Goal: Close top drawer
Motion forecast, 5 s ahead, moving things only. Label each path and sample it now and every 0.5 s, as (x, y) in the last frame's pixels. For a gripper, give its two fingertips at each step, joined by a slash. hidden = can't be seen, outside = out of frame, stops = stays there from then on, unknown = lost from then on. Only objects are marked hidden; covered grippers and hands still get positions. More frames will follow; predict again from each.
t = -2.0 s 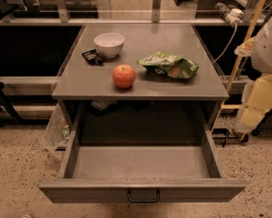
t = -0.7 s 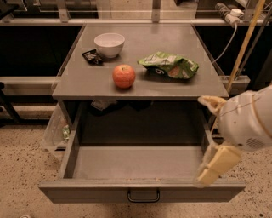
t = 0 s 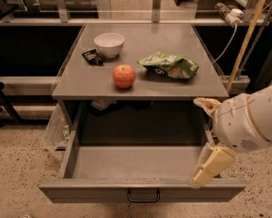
gray drawer with black handle: (142, 153) (142, 153) (142, 153) (142, 153) (142, 153) (142, 153) (142, 153) (142, 152) (142, 148) (141, 143) (141, 134)
gripper with yellow fingers: (195, 101)/(192, 185) (166, 129)/(165, 188) (127, 170)/(125, 196) (120, 182)/(118, 200) (112, 193)/(112, 204) (105, 200)/(105, 205) (99, 197)/(99, 202) (93, 192)/(94, 196) (93, 184)/(94, 189) (100, 171)/(98, 188) (113, 149)/(104, 202)

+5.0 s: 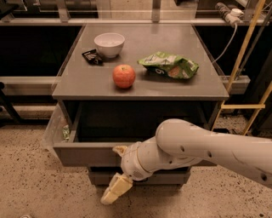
gray drawer with black handle: (141, 134) (141, 127) (141, 123) (141, 121) stops
gripper with yellow fingers: (113, 149)/(104, 202) (126, 136)/(116, 188) (132, 131)/(120, 182) (135, 129)/(120, 182) (136, 129)/(124, 168) (138, 132)/(131, 152) (144, 137)/(144, 141) (149, 137)/(148, 141) (152, 138)/(151, 141) (158, 129)/(147, 153) (165, 123)/(147, 163)

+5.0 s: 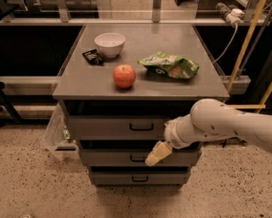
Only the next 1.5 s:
gripper with yellow fingers: (165, 123)/(147, 163) (173, 122)/(160, 166) (182, 121)/(173, 168) (187, 120)/(181, 169)

